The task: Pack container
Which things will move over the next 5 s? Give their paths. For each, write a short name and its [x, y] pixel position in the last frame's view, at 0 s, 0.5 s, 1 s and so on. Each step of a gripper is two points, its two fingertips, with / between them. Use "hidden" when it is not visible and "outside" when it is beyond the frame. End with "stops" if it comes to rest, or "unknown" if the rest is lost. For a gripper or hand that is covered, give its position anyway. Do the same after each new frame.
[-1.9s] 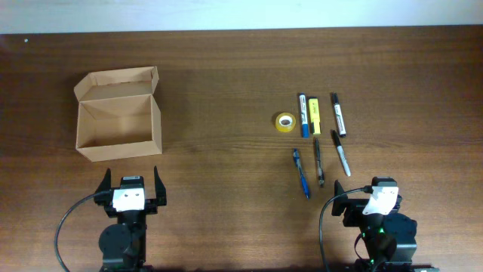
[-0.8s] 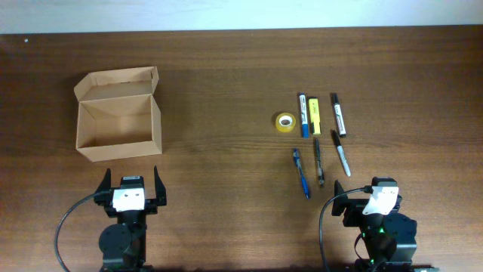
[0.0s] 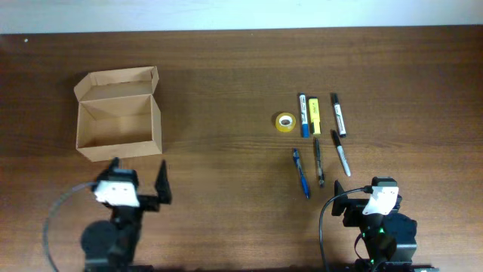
open cardboard box: [118, 114] [118, 114] [127, 116] [136, 117] [155, 117] [216, 108] [215, 112] stops
robot's left gripper: [118, 160]/[162, 161] [107, 79]/[151, 79] [143, 102]/[164, 100] [159, 113]/[159, 113] [202, 108]/[202, 108] [251, 103]/[251, 103] [238, 117]/[264, 112] [228, 94]/[265, 91] [145, 66]/[186, 56] [64, 78]/[103, 57] [43, 85]/[81, 62]
robot's right gripper: [337, 183]/[375, 183] [338, 183]/[376, 183] [338, 183]/[376, 183] [338, 183]/[376, 182] [338, 183]/[376, 182] [337, 183]/[375, 182] [327, 184]/[360, 184] [333, 176]/[365, 177] [332, 116]/[369, 120] [283, 104]/[314, 101] [271, 121]/[296, 116]

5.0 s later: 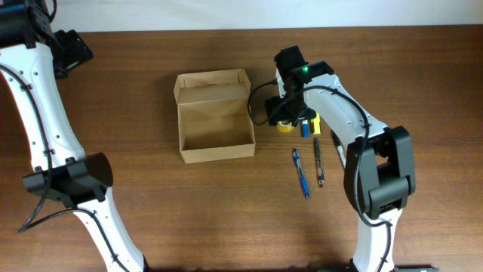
yellow tape roll: [285, 122] [285, 122] [285, 122] [285, 122] [285, 117] [254, 88] [226, 119] hidden [230, 136] stops
robot's right gripper: [271, 121]/[296, 116] [285, 113]/[304, 111] [286, 119]/[299, 117] [287, 123]/[296, 122] [292, 113]/[292, 113] [257, 86]/[258, 86] [212, 118]/[213, 117] [226, 131]/[232, 126] [226, 111]/[240, 101] [288, 79]/[301, 77] [301, 114]/[312, 114]

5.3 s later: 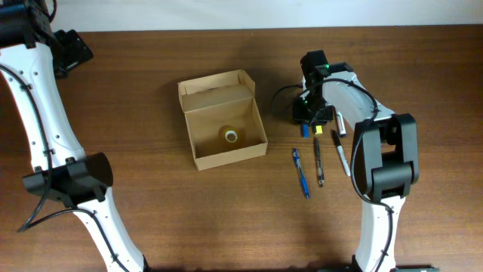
white marker with blue cap: [303, 115] [304, 116] [270, 70] [205, 119] [213, 125] [221, 132] [226, 135] stops
yellow highlighter: [315, 116] [315, 116] [315, 116] [315, 116] [315, 116] [315, 116] [315, 116] [315, 116] [316, 116] [318, 116] [290, 77]
robot's right gripper: [298, 124]/[309, 124] [304, 124]/[304, 124] [270, 81]/[271, 81] [216, 123]/[216, 123] [231, 129]/[231, 129] [232, 137]/[232, 137] [226, 110]/[232, 100] [304, 73]/[317, 71] [311, 114]/[324, 114] [316, 122]/[318, 122] [296, 81]/[297, 81]

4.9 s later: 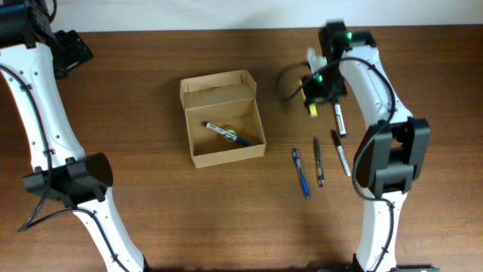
yellow highlighter: [309, 98] [242, 87] [219, 126] [224, 142] [223, 145] stops
white marker with black cap: [338, 115] [338, 115] [338, 115] [338, 115] [338, 115] [338, 115] [338, 115] [337, 115] [326, 111] [272, 81] [214, 111]
robot's right gripper: [308, 102]/[310, 102] [238, 98]/[239, 96] [229, 130]/[229, 129] [232, 144]/[234, 134] [235, 74]/[249, 60] [349, 72]/[366, 72] [335, 117]/[348, 118] [332, 121]/[339, 121] [329, 126]/[330, 126] [265, 72]/[266, 72] [221, 116]/[221, 115]

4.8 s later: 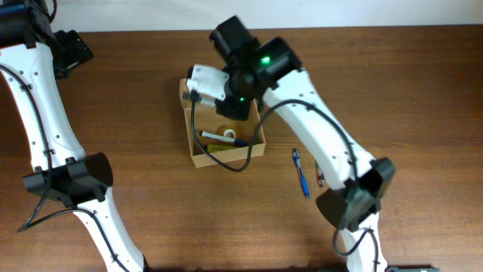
white marker with black cap: [212, 100] [218, 131] [216, 138] stops
blue ballpoint pen: [301, 173] [301, 173] [301, 173] [301, 173] [301, 173] [301, 173] [301, 173] [291, 139] [263, 111] [228, 113] [220, 132]
robot's right gripper: [221, 106]/[221, 106] [227, 133]/[227, 133] [234, 138]/[237, 127] [259, 78]/[272, 62] [320, 121]/[334, 117] [300, 161]/[313, 158] [297, 179]/[308, 177] [301, 175]/[301, 175] [262, 106]/[262, 105] [229, 116]/[229, 116] [227, 135]/[228, 135]

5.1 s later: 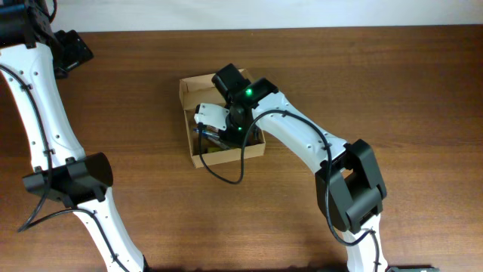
blue ballpoint pen: [219, 136] [225, 142] [230, 143] [230, 143] [230, 143] [230, 143] [230, 143] [230, 143] [230, 143] [230, 143] hidden
black ballpoint pen: hidden hidden hidden [318, 162] [318, 162] [319, 162] [322, 162] [310, 95] [252, 101] [228, 128] [226, 145]
slim grey permanent marker with black cap: hidden hidden hidden [342, 150] [342, 150] [342, 150] hidden [359, 147] stops
robot's right gripper: [224, 138]/[224, 138] [231, 146]/[231, 145] [220, 123]/[227, 106] [303, 50]/[325, 40] [321, 137]/[336, 135] [312, 166]/[326, 166] [324, 170]/[324, 170] [318, 95]/[319, 95] [249, 103]/[249, 103] [236, 133]/[236, 133] [233, 153]/[235, 142]

